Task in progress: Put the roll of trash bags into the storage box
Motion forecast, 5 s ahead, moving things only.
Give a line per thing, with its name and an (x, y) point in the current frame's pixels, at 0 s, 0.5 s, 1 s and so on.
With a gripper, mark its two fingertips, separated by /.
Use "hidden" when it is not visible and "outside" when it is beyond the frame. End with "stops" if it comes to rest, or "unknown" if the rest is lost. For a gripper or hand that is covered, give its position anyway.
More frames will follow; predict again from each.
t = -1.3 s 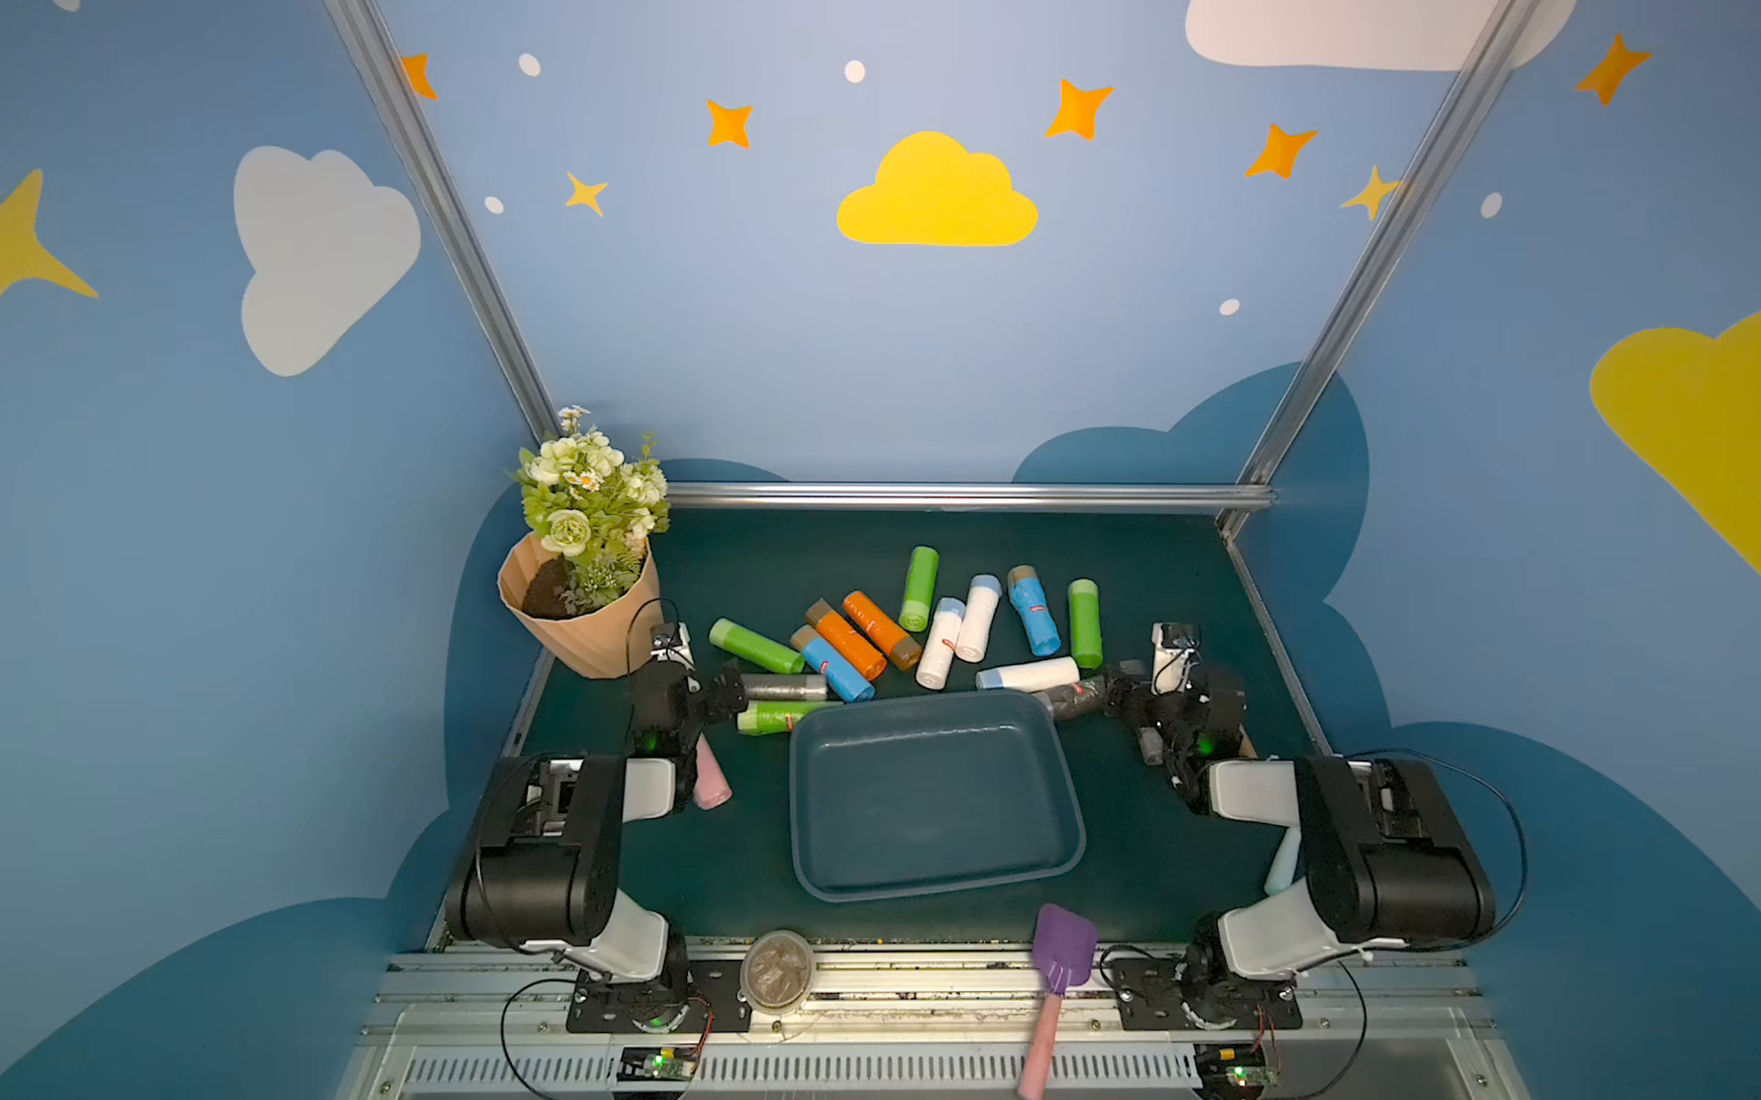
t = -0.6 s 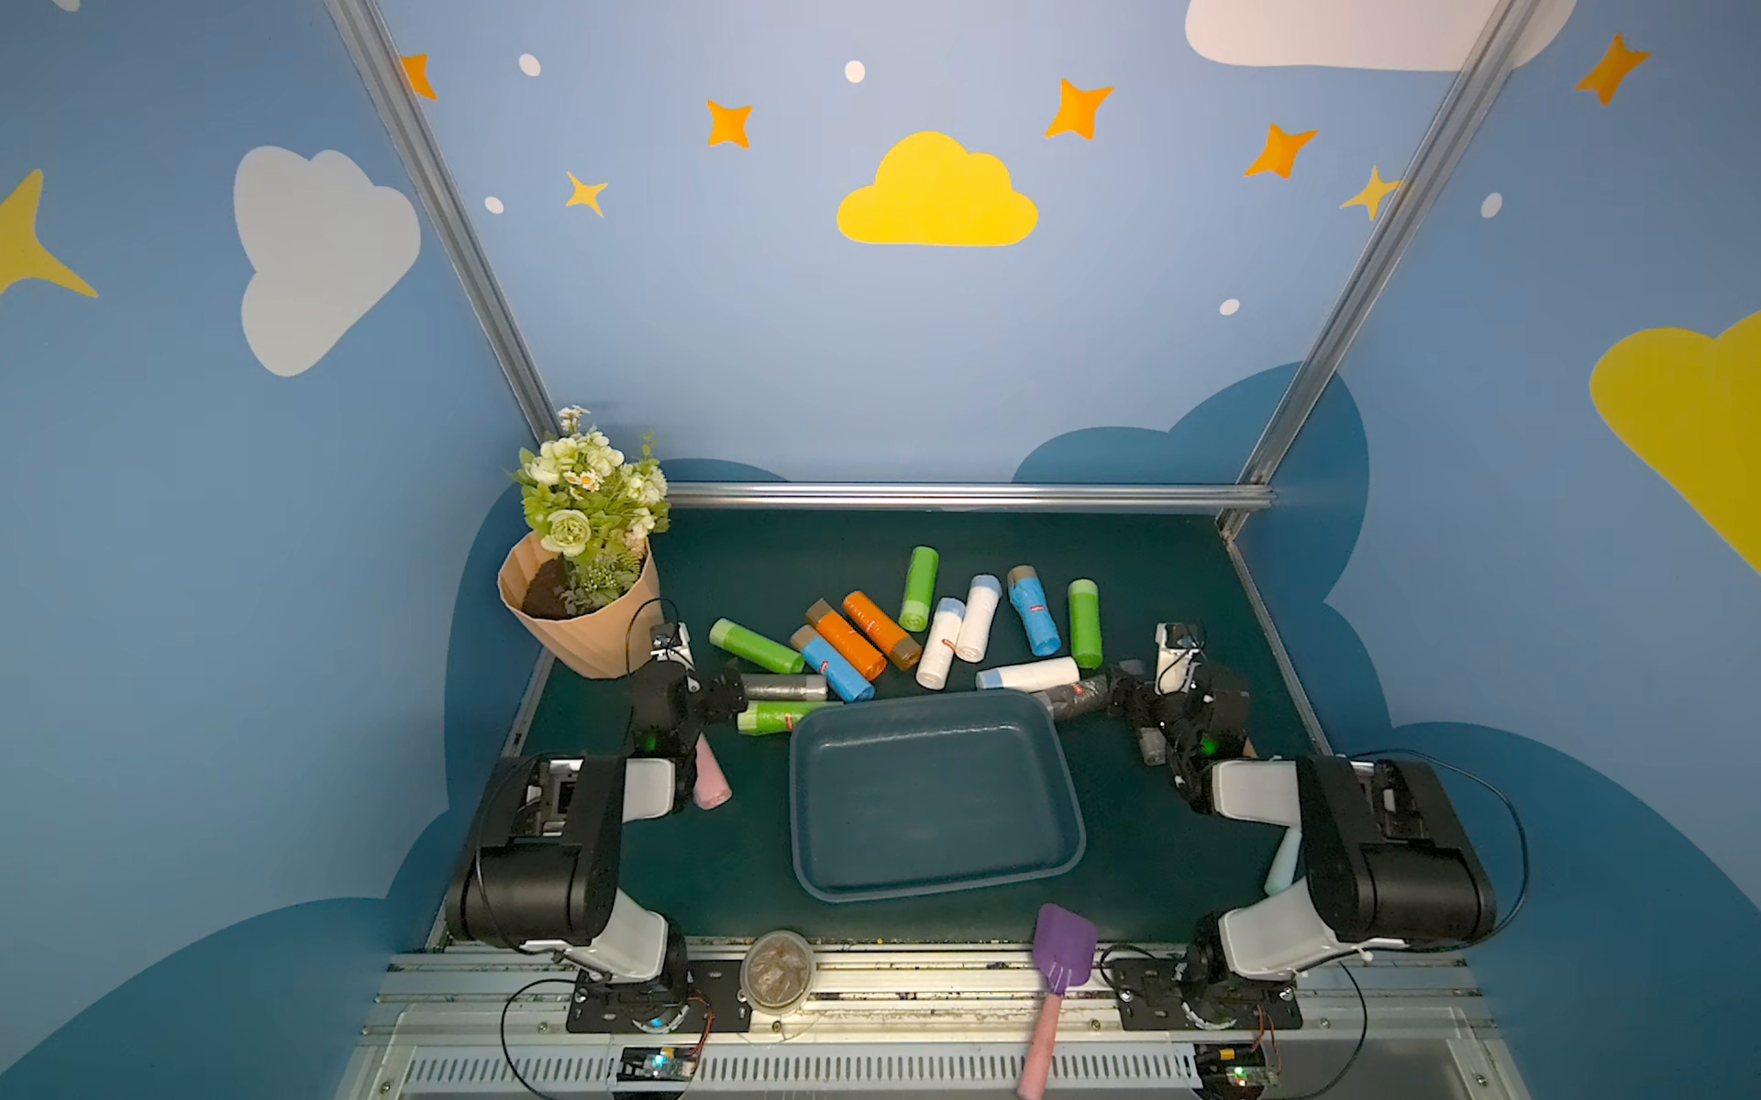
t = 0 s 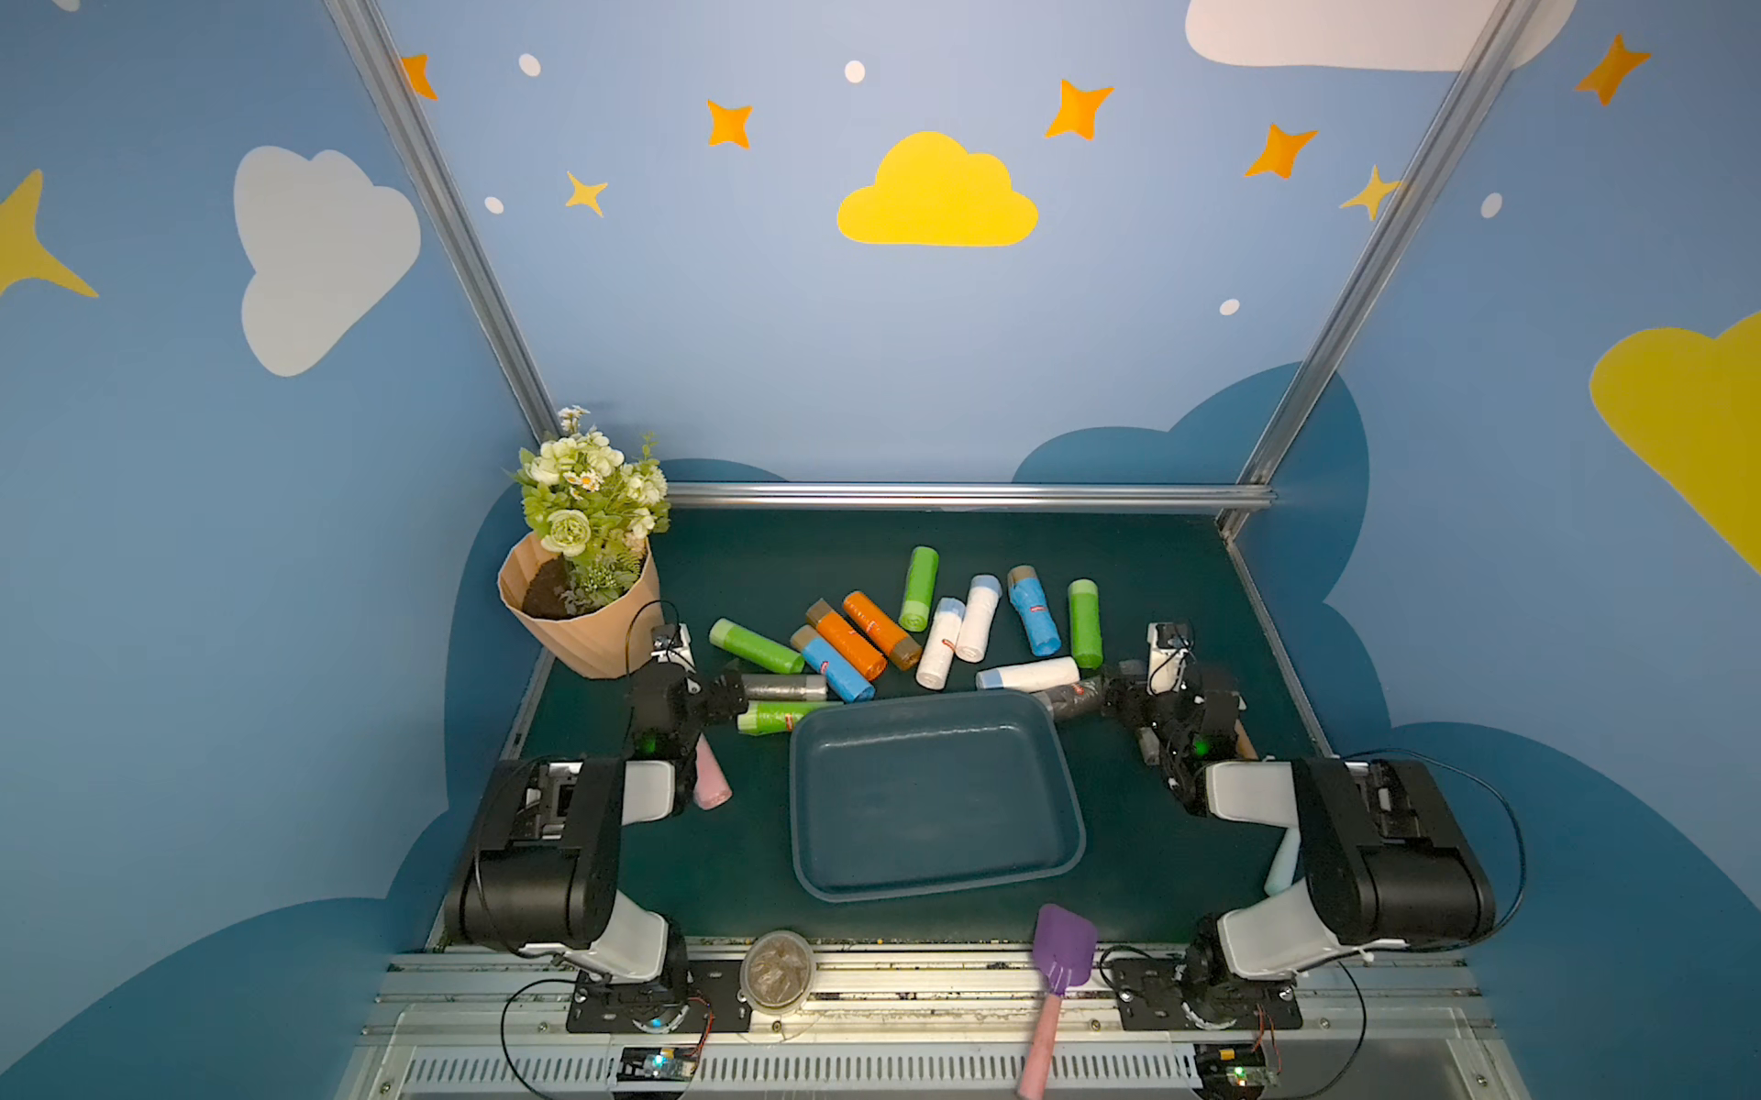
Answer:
pink trash bag roll: (702, 762) (702, 762) (702, 762) (702, 762) (702, 762) (702, 762) (704, 762) (740, 745) (823, 754) (831, 770) (826, 786)
robot's left gripper: (674, 671)/(737, 666) (642, 659)/(711, 643) (667, 714)/(723, 683) (707, 741)/(751, 705) (680, 775)/(722, 749) (683, 785)/(723, 765) (696, 778)/(715, 768) (728, 758)/(746, 750) (819, 766)/(838, 762) (825, 784)/(845, 780) (817, 799)/(837, 795)
robot's right gripper: (1103, 669)/(1163, 666) (1107, 641)/(1175, 641) (911, 742)/(957, 686) (888, 807)/(917, 736) (885, 815)/(912, 745) (887, 808)/(916, 741) (885, 807)/(914, 741) (902, 786)/(939, 727) (961, 784)/(1007, 736) (953, 790)/(995, 739) (951, 794)/(992, 744)

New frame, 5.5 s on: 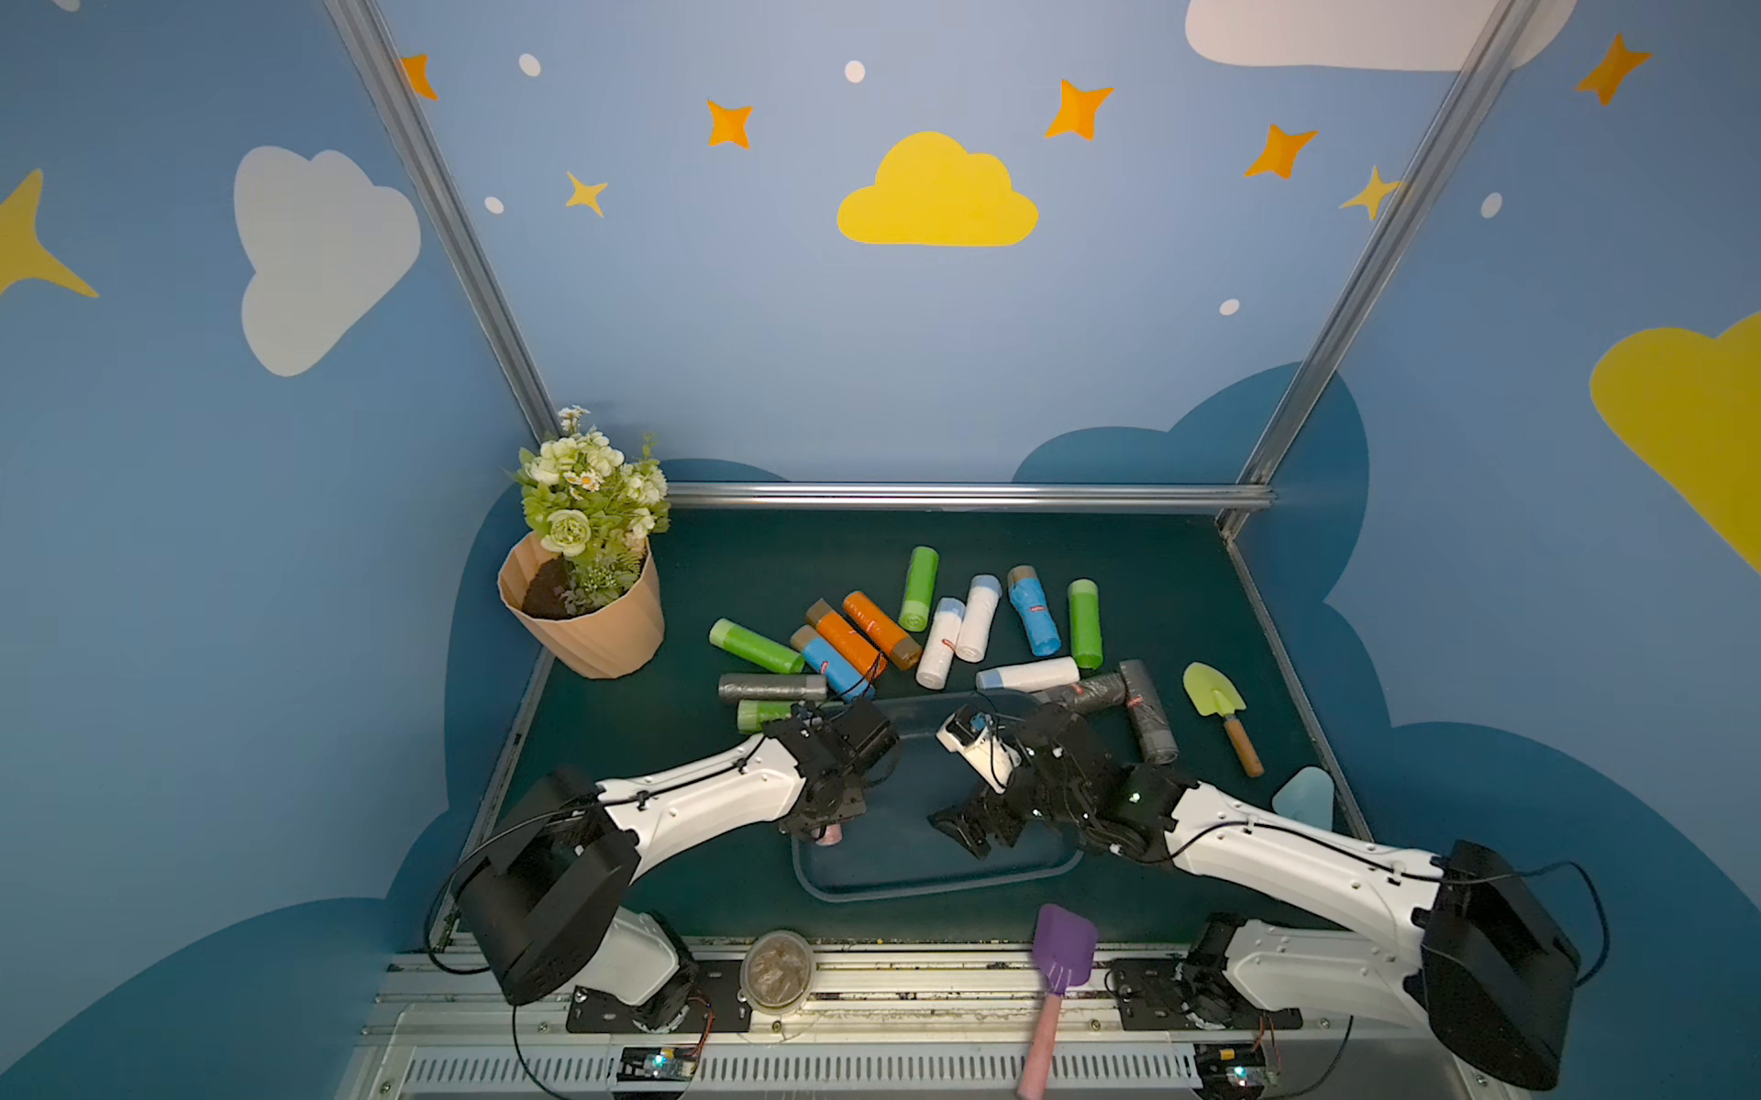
robot's left gripper: (817, 807)/(838, 804) (818, 811)/(840, 808) (816, 812)/(842, 809) (819, 804)/(849, 801) (819, 789)/(855, 786) (808, 748)/(854, 741) (765, 688)/(809, 667) (722, 660)/(759, 629) (738, 657)/(766, 628) (745, 659)/(769, 630) (758, 657)/(777, 633)
robot's right gripper: (932, 818)/(965, 764) (932, 817)/(965, 763) (932, 817)/(965, 763) (933, 816)/(966, 762) (934, 813)/(969, 761) (951, 779)/(994, 737) (974, 762)/(1020, 729) (966, 776)/(1006, 738) (927, 802)/(959, 750) (917, 813)/(946, 756) (916, 814)/(943, 756)

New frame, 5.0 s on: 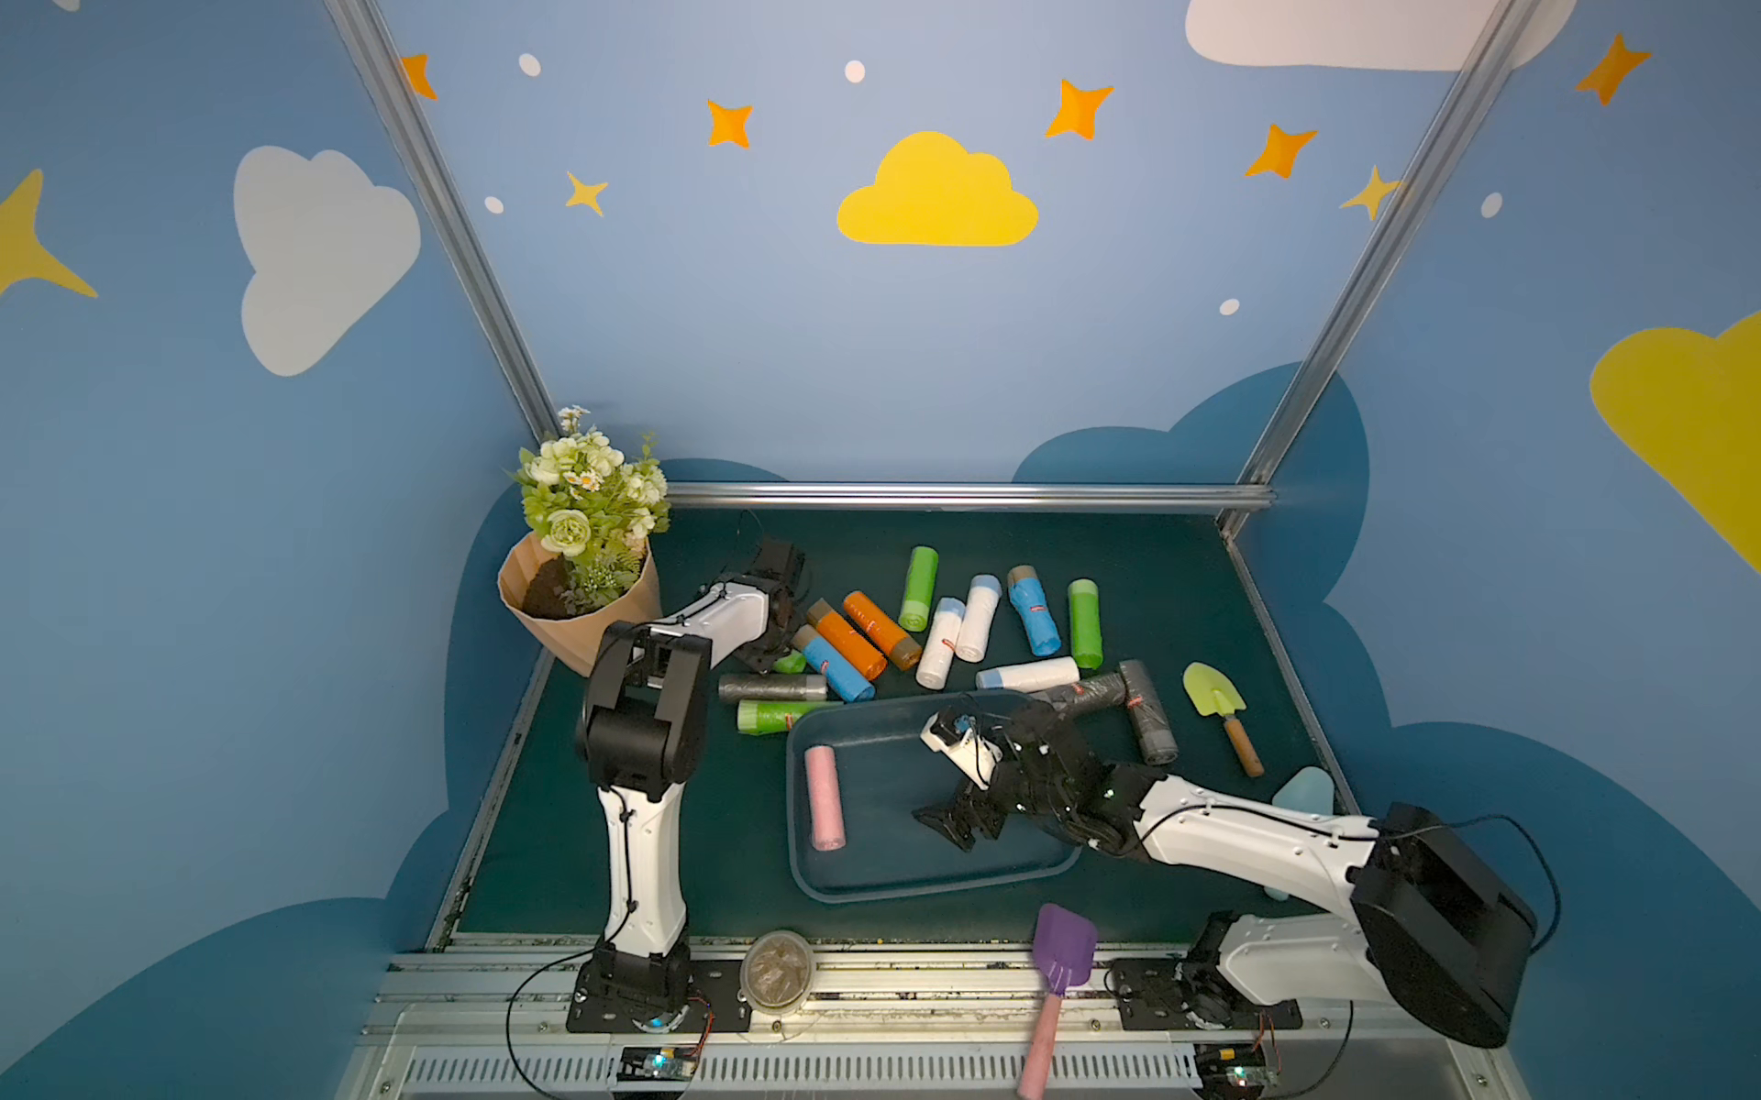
green trash bag roll: (757, 646) (760, 643) (769, 626) (793, 642) (838, 697) (858, 740) (857, 767) (856, 795) stops
robot's left gripper: (758, 657)/(777, 633) (759, 650)/(773, 633) (756, 622)/(773, 606) (794, 619)/(817, 607) (833, 697)/(859, 690) (858, 759)/(886, 756) (852, 789)/(878, 785) (842, 798)/(868, 795) stops
robot's right gripper: (916, 814)/(943, 756) (916, 818)/(943, 760) (918, 813)/(947, 756) (928, 784)/(963, 733) (950, 808)/(986, 756) (957, 845)/(986, 788) (949, 855)/(974, 796) stops

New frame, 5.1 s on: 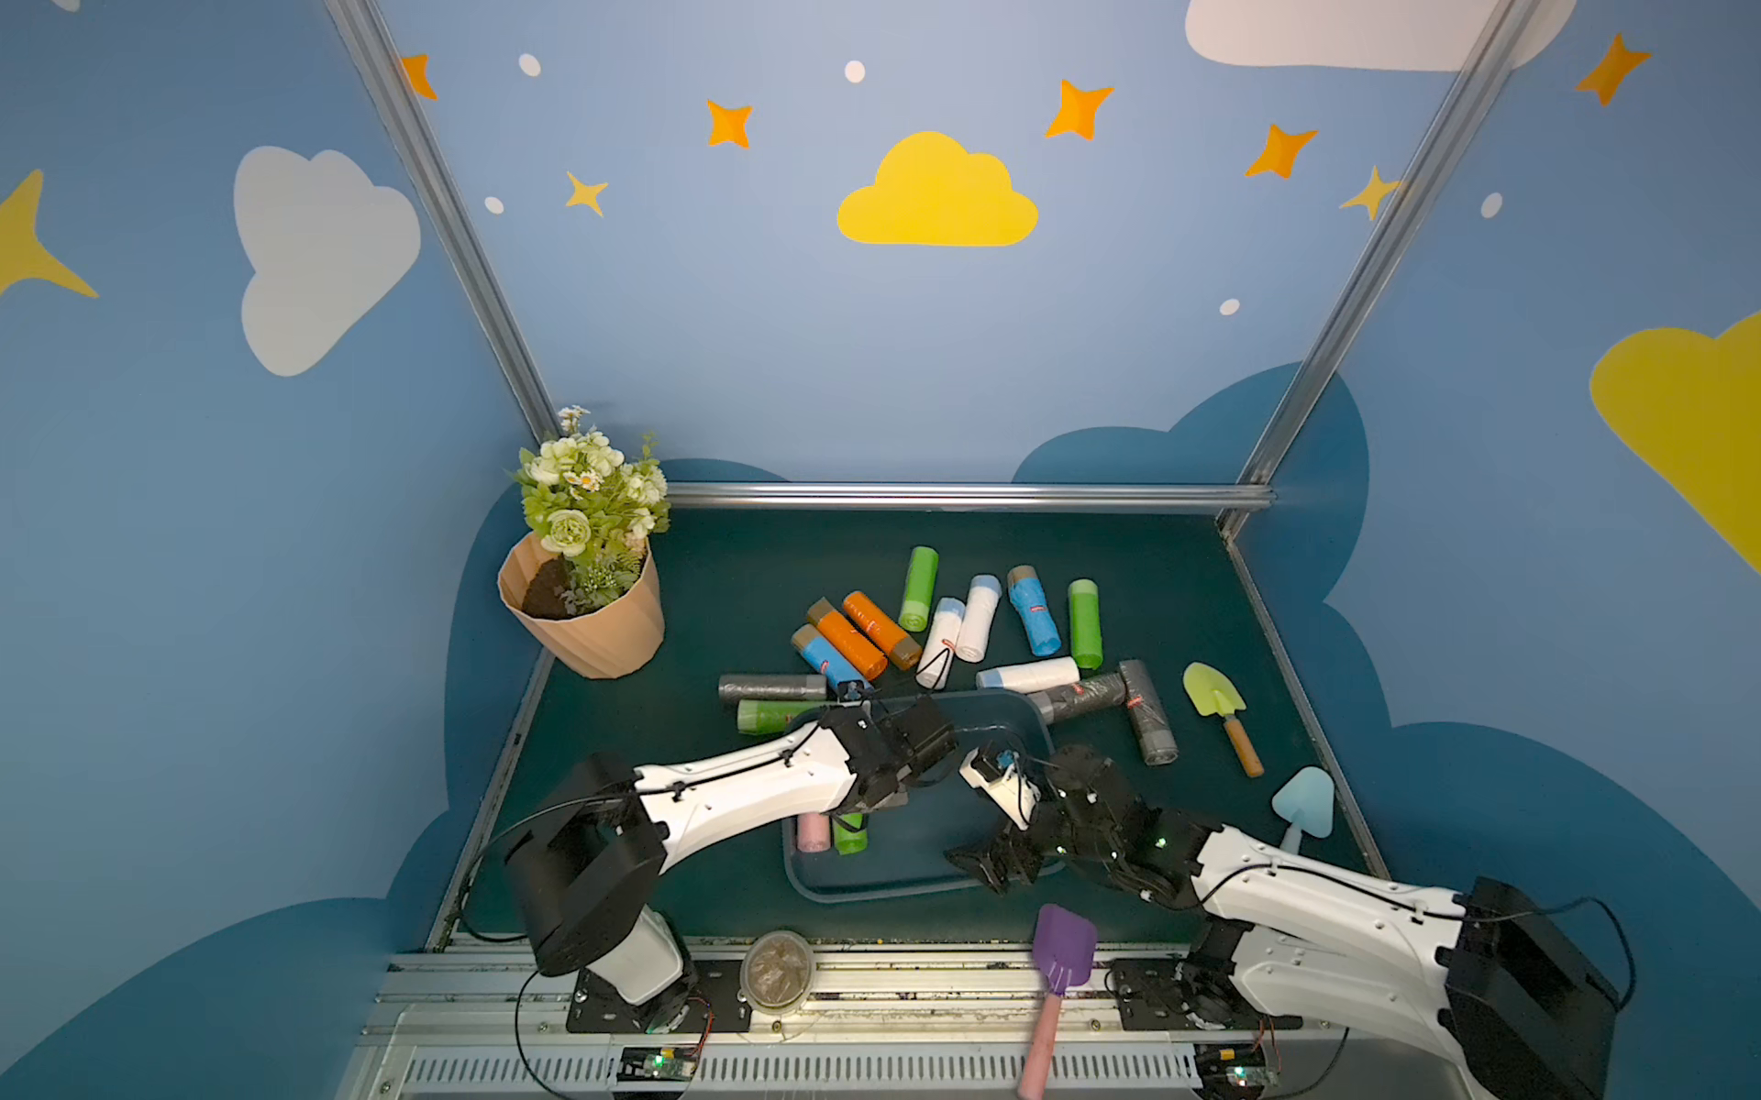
robot's left gripper: (841, 785)/(876, 784) (868, 770)/(898, 767) (864, 783)/(894, 781) (862, 784)/(891, 781) (866, 771)/(897, 769) (848, 746)/(881, 742) (779, 734)/(812, 721) (737, 702)/(765, 681) (747, 691)/(769, 667) (768, 692)/(787, 666) (774, 696)/(791, 668)
robot's right gripper: (948, 854)/(975, 797) (963, 815)/(1003, 774) (967, 794)/(1009, 761) (967, 790)/(1011, 758) (970, 795)/(1013, 762) (967, 809)/(1005, 766) (944, 803)/(981, 750) (925, 822)/(956, 760) stops

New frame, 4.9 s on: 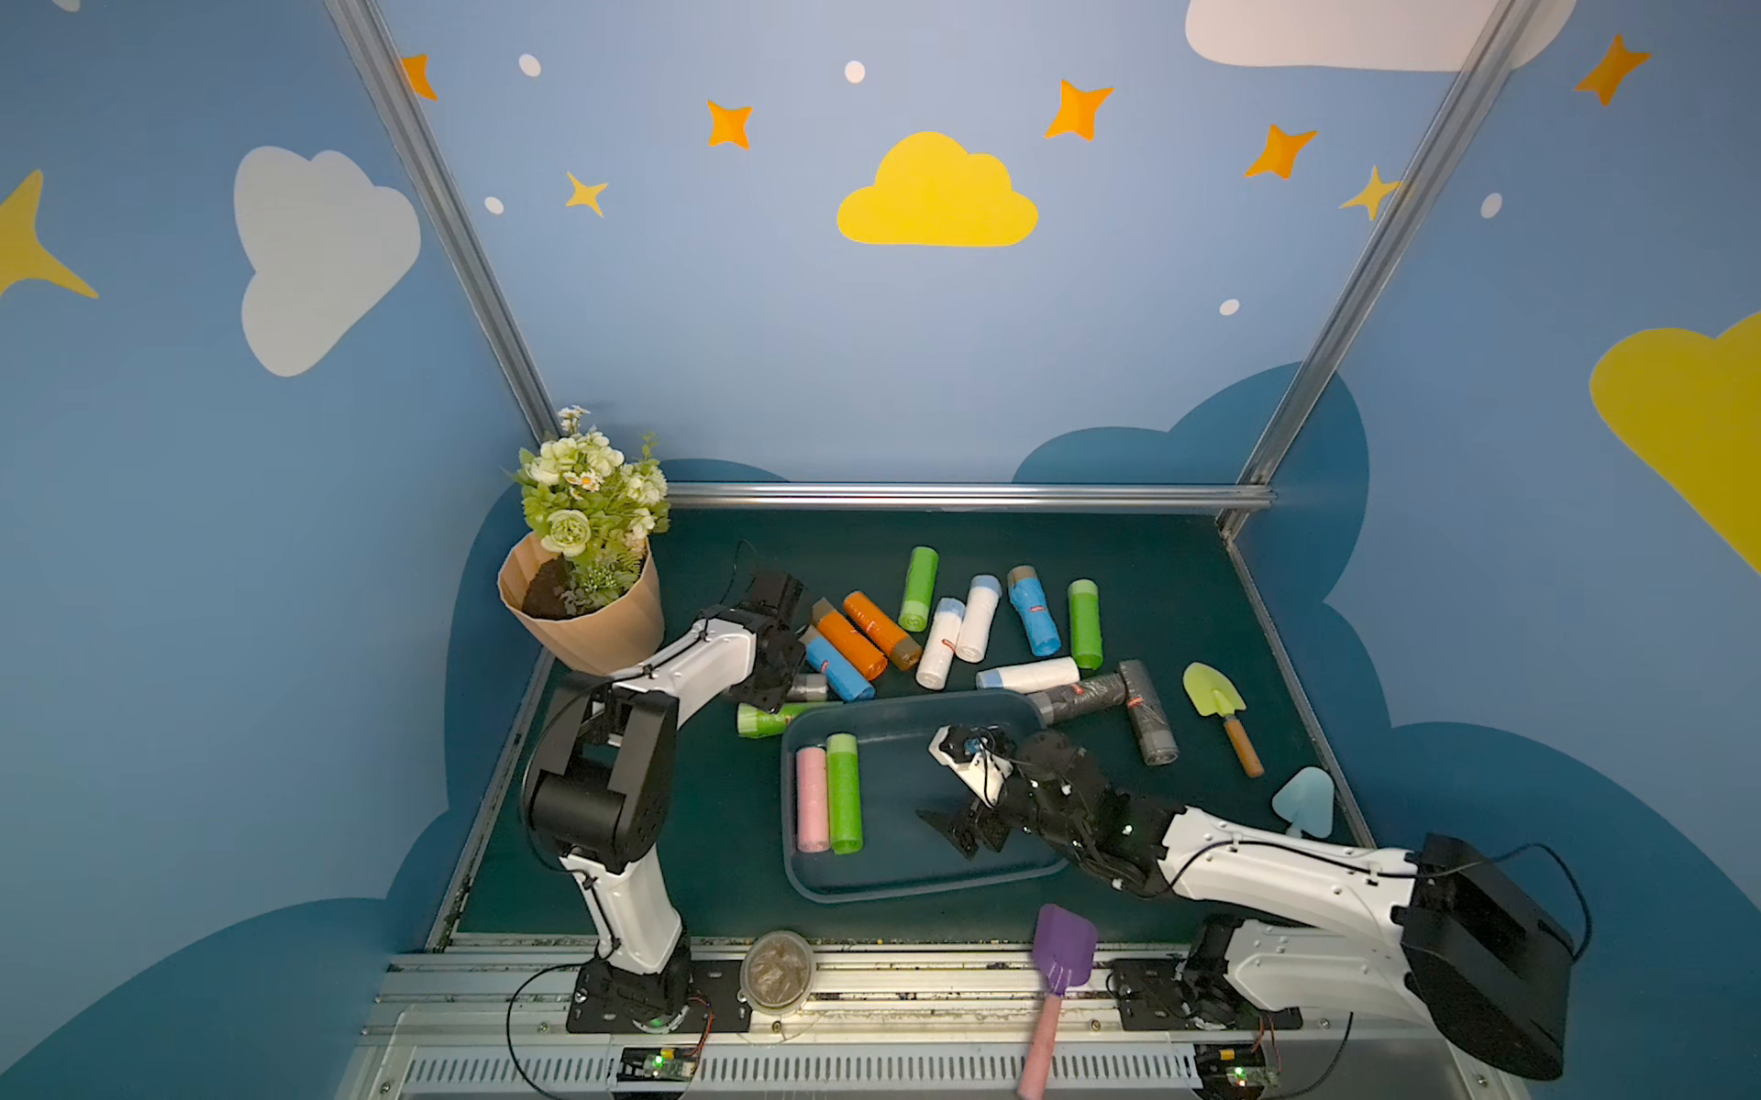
grey trash bag roll: (773, 687) (770, 685) (769, 668) (775, 661) (814, 698) (864, 745) (879, 764) (885, 778) stops
robot's left gripper: (773, 695)/(790, 668) (776, 694)/(789, 670) (759, 667)/(772, 647) (766, 656)/(786, 638) (808, 704)/(833, 693) (851, 748)/(878, 742) (873, 781)/(899, 778) (877, 781)/(903, 781) (862, 781)/(889, 782) stops
robot's right gripper: (920, 811)/(953, 749) (919, 815)/(950, 752) (919, 815)/(950, 752) (921, 807)/(954, 744) (928, 797)/(964, 737) (958, 808)/(1000, 755) (986, 804)/(1032, 762) (991, 795)/(1036, 760) stops

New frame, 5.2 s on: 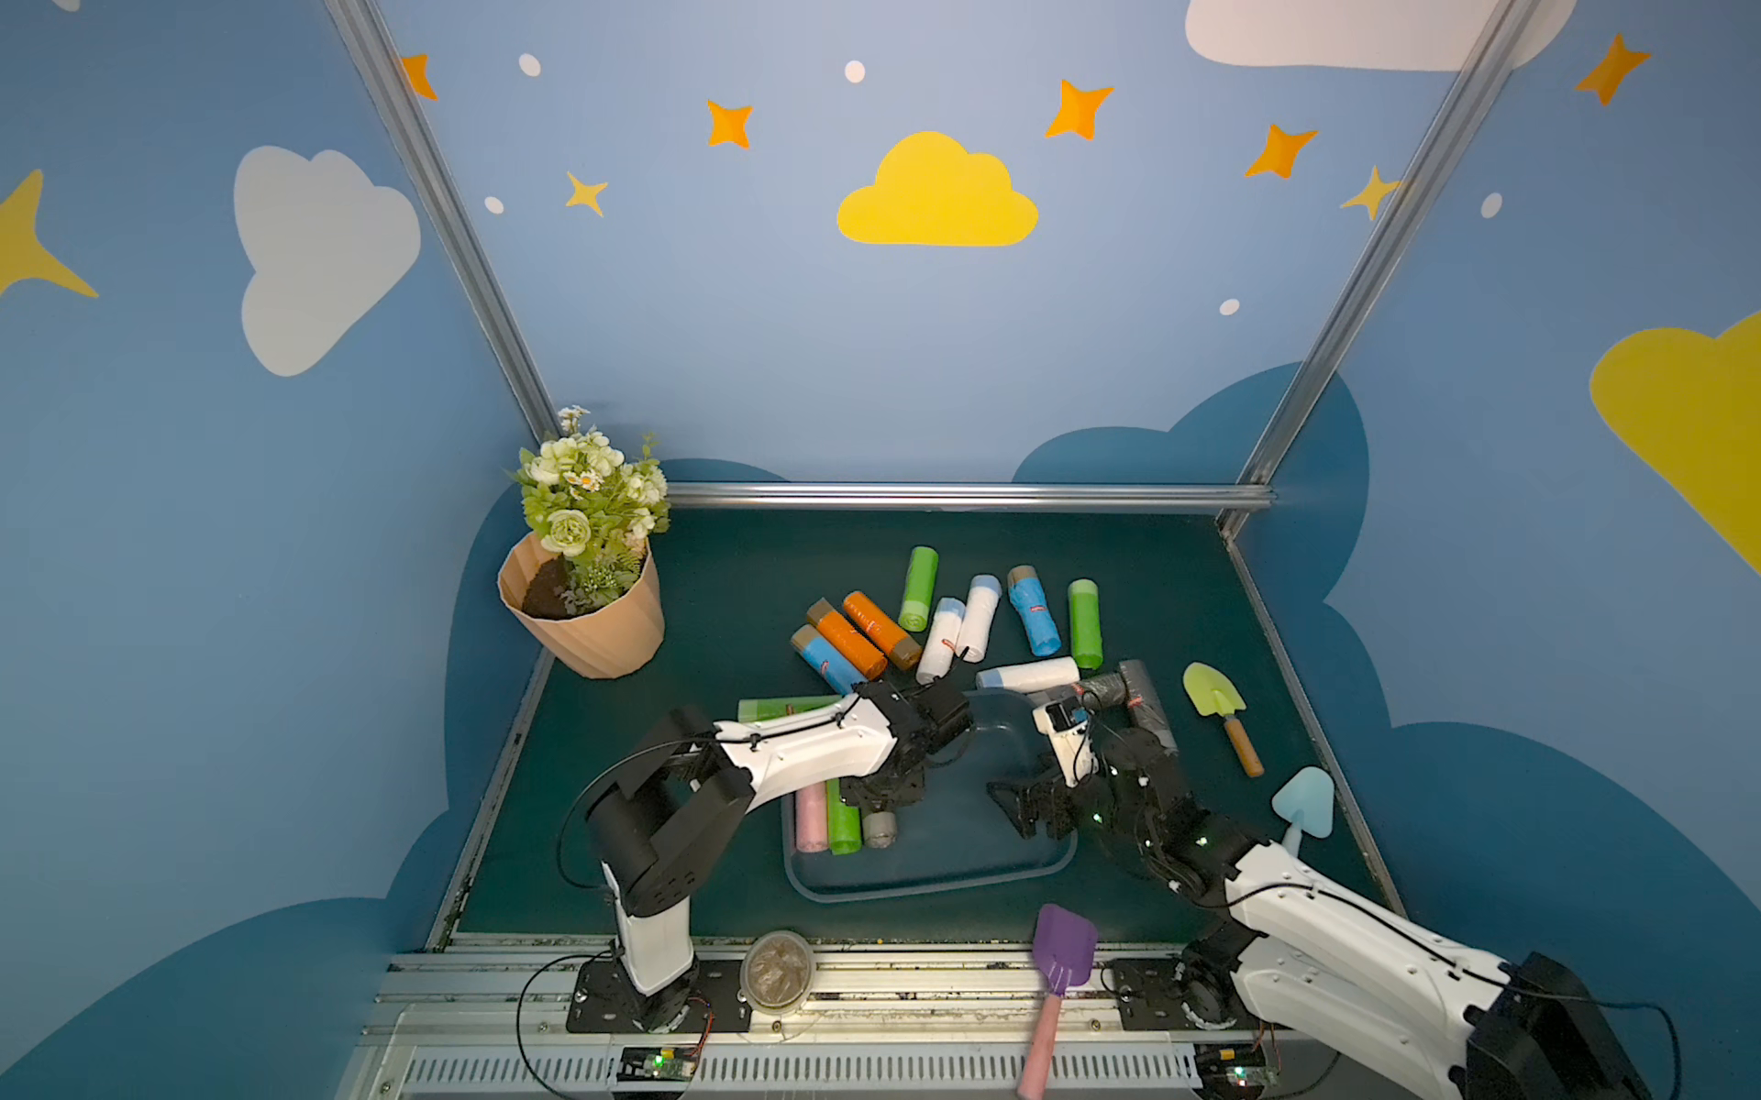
robot's left gripper: (863, 790)/(893, 792) (864, 793)/(894, 794) (863, 800)/(896, 802) (856, 794)/(891, 795) (850, 782)/(888, 782) (801, 718)/(841, 704) (748, 707)/(778, 675) (761, 723)/(776, 680) (771, 738)/(782, 698) (772, 726)/(777, 700) (755, 720)/(757, 696)
robot's right gripper: (991, 785)/(1036, 758) (991, 784)/(1036, 758) (990, 784)/(1035, 757) (989, 784)/(1034, 757) (989, 784)/(1033, 757) (984, 799)/(1025, 765) (958, 851)/(988, 792) stops

